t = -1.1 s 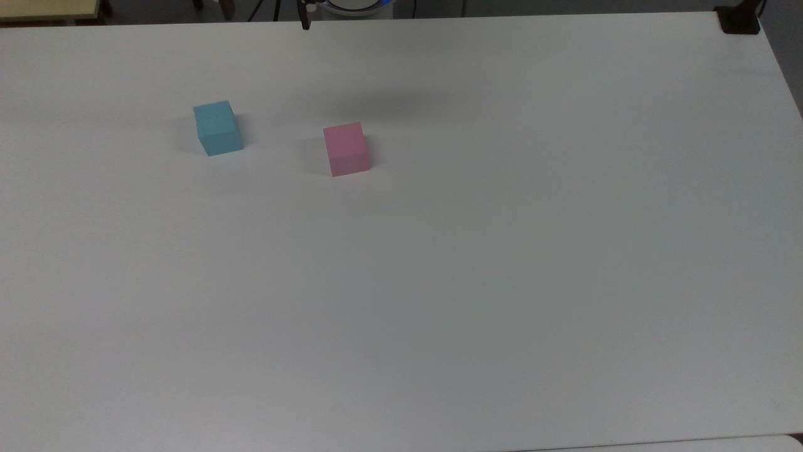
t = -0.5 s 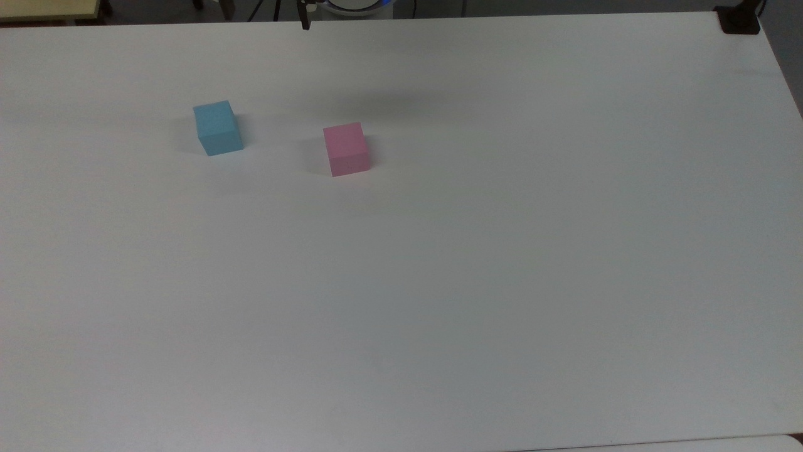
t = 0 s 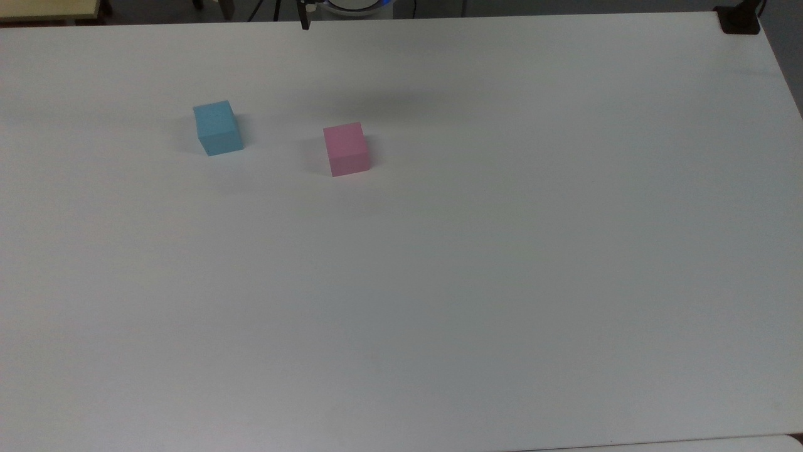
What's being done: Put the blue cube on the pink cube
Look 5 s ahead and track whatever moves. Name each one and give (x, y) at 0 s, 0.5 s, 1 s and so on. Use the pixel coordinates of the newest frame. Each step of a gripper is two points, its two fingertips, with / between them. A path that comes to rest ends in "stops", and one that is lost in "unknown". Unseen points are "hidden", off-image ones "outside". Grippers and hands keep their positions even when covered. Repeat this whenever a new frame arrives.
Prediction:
blue cube: (218, 128) (218, 128) (218, 128) (218, 128) (219, 128) (224, 126) (247, 103) (316, 105) (348, 132) (341, 136) (341, 136)
gripper: (234, 13)/(304, 21) (208, 14)/(280, 8) (179, 34)/(242, 25) (187, 90)/(242, 82) (189, 123)/(241, 115) (204, 134)/(241, 128) (231, 103)/(262, 97) (299, 104)/(332, 101) (330, 134)/(362, 131) (318, 136)/(365, 132) (290, 98)/(350, 98)

